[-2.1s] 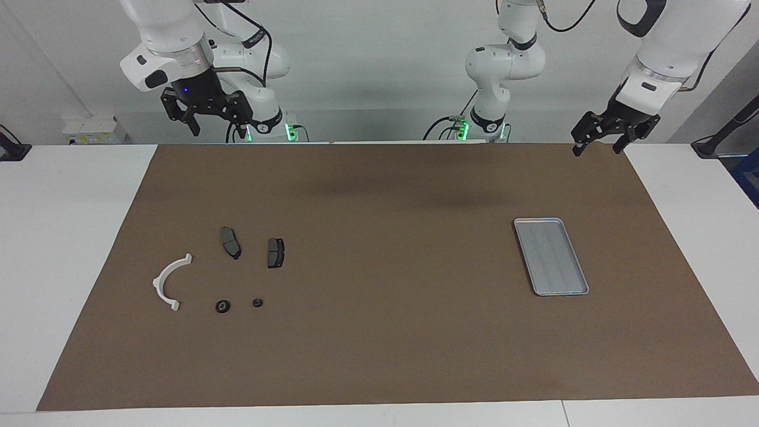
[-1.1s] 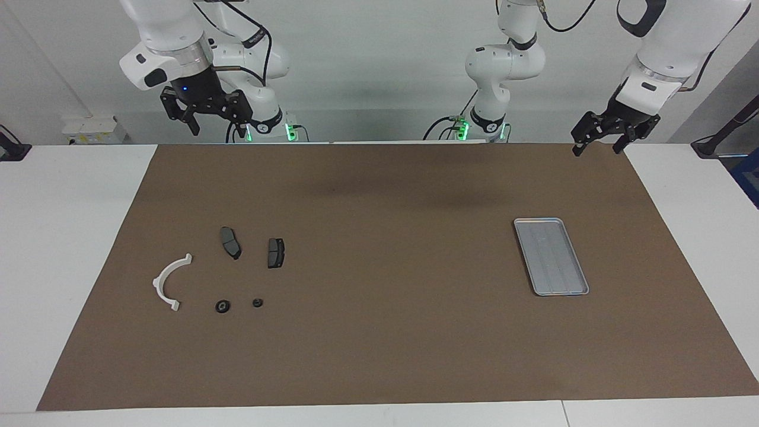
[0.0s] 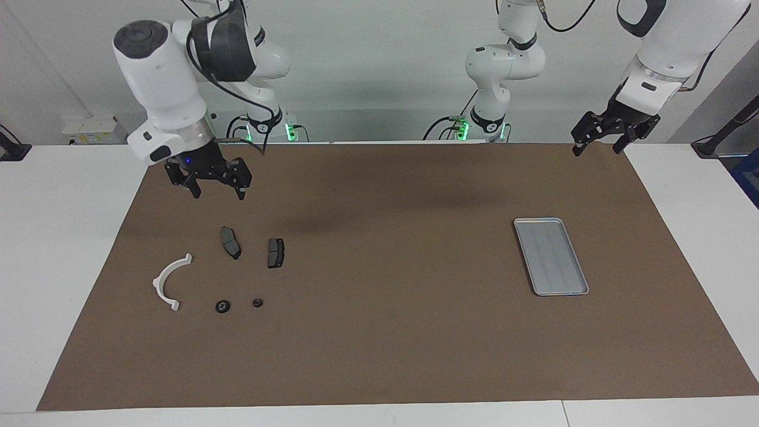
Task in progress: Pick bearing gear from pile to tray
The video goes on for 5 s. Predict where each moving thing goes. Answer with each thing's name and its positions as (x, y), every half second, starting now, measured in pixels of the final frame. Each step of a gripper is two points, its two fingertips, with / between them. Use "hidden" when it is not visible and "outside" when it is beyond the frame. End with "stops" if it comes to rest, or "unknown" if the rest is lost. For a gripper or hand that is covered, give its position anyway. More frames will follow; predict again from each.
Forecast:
small black bearing gear: (257, 302) (257, 302) (257, 302) (257, 302) (257, 302) (257, 302) (257, 302) (259, 262) (315, 236) (397, 207) (418, 221)
robot's left gripper: (579, 152)/(617, 150) (579, 152)/(616, 150) (579, 152)/(616, 150) (579, 152)/(616, 150) (579, 152)/(616, 150) (579, 152)/(616, 150) (579, 152)/(616, 150) (579, 152)/(616, 150) (580, 152)/(617, 149) (581, 163)/(616, 159) (568, 173)/(602, 169)
robot's right gripper: (200, 190)/(241, 191) (213, 257)/(250, 260) (229, 285)/(261, 294) (237, 297)/(269, 308) (248, 301)/(270, 309) (252, 305)/(261, 308) (252, 304)/(260, 307) (248, 267)/(257, 270) (328, 211)/(337, 215) (402, 197)/(409, 202) (414, 220)/(420, 225)

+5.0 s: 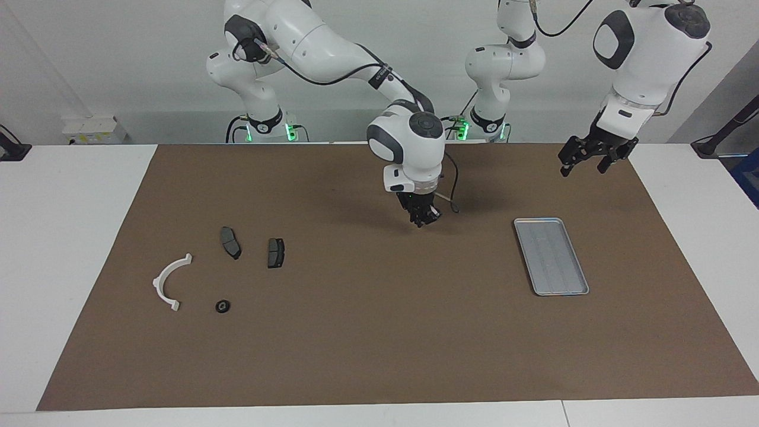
small black bearing gear: (419, 223) (414, 235) (414, 236) (414, 236) (414, 236) (414, 236) (414, 236) (414, 236) (414, 236) (438, 232) (523, 219)
robot's left gripper: (566, 174)/(600, 170) (556, 183)/(590, 179) (546, 189)/(578, 184) (507, 211)/(538, 204) (455, 223)/(486, 215) (411, 235)/(440, 226) (400, 236)/(428, 228) (401, 238)/(427, 231) (406, 238)/(423, 234) (417, 238)/(424, 236) (531, 216)/(540, 216)
robot's right gripper: (414, 223)/(420, 227) (411, 235)/(417, 240) (403, 230)/(421, 243) (347, 231)/(375, 250) (248, 246)/(284, 257) (193, 276)/(229, 282) (198, 295)/(230, 303) (203, 302)/(234, 310) (207, 303)/(235, 311) (215, 307)/(229, 311) (218, 305)/(229, 308)

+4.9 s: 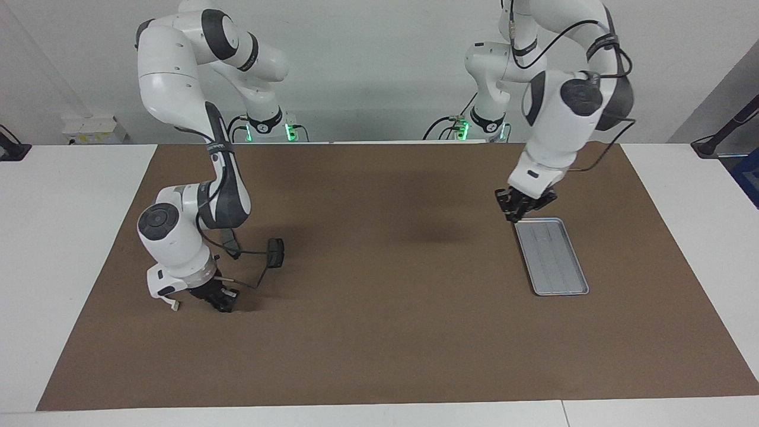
small black bearing gear: (512, 218) (566, 223) (558, 227) (556, 228) (550, 231) (545, 233) stops
larger black bearing gear: (223, 306) (226, 283) (250, 252) (350, 213) (372, 223) (395, 233) stops
robot's left gripper: (506, 219)/(515, 218) (565, 223)/(573, 223) (553, 228)/(561, 228) (552, 230)/(560, 230) (546, 234)/(554, 234) (542, 234)/(550, 234) (538, 235)/(546, 236) (533, 234)/(557, 235) (463, 231)/(495, 226) (395, 231)/(425, 226) (391, 245)/(420, 239)
robot's right gripper: (217, 307)/(229, 310) (217, 284)/(230, 287) (281, 232)/(294, 237) (362, 208)/(373, 214) (384, 218)/(394, 224) (393, 236)/(402, 241) (392, 238)/(402, 244) (367, 241)/(391, 260) (286, 241)/(320, 253) (204, 242)/(244, 246) (199, 240)/(240, 244)

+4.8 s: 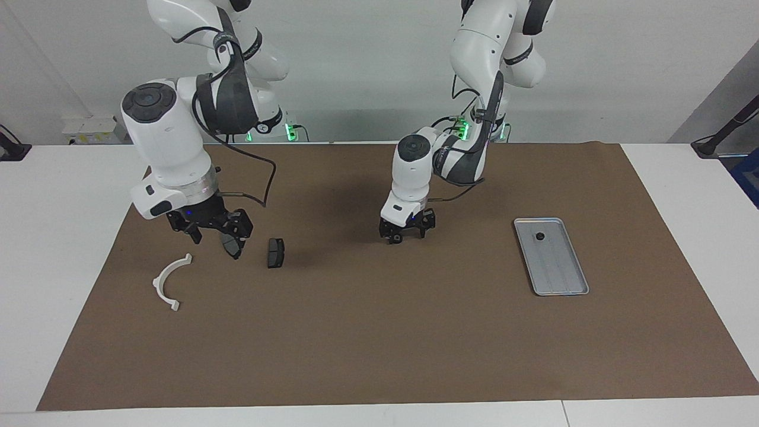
larger black bearing gear: (396, 238) (396, 238) (397, 238) (402, 238) (431, 236) (515, 228) (569, 242) (562, 254) (555, 261) stops
robot's left gripper: (392, 244)/(421, 238) (389, 244)/(418, 238) (383, 239)/(408, 235) (393, 239)/(403, 237) (431, 239)/(442, 236) (536, 225)/(548, 225) (565, 239)/(577, 239) (557, 256)/(569, 257) (551, 259)/(562, 259) (546, 259)/(558, 259) (549, 254)/(583, 256)
robot's right gripper: (200, 241)/(241, 245) (192, 237)/(234, 238) (175, 190)/(219, 189) (172, 150)/(217, 147) (163, 152)/(208, 151) (165, 152)/(210, 151) (173, 152)/(217, 151) (175, 153)/(219, 151) stops

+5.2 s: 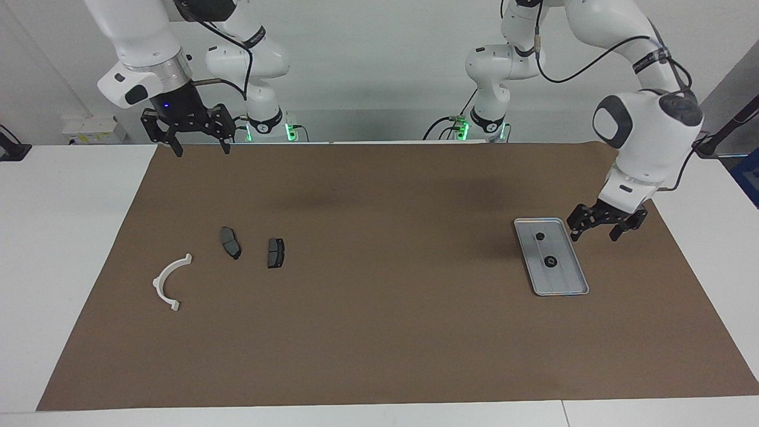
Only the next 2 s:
robot's left gripper: (576, 239)/(612, 238) (607, 179)/(642, 172) (585, 151)/(621, 145) (578, 147)/(615, 143) (565, 146)/(604, 144)

